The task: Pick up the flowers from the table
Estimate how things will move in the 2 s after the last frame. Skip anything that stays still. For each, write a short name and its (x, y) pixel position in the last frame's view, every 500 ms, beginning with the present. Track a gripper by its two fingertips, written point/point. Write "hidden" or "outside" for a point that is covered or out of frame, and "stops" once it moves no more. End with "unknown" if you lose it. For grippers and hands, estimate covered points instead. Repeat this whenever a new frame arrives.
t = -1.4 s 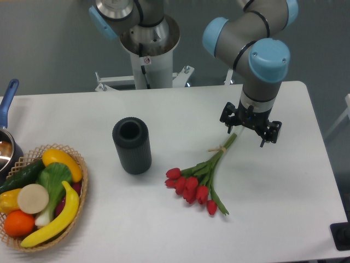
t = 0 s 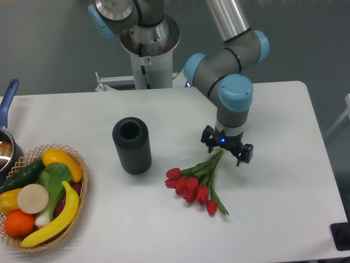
bunch of red tulips: (202, 173) (202, 173) (203, 174) (208, 174) (226, 169)
gripper: (239, 163)/(213, 151) (226, 170)/(202, 157) (210, 167)/(210, 167) (214, 166)/(214, 166) (231, 163)/(231, 163)

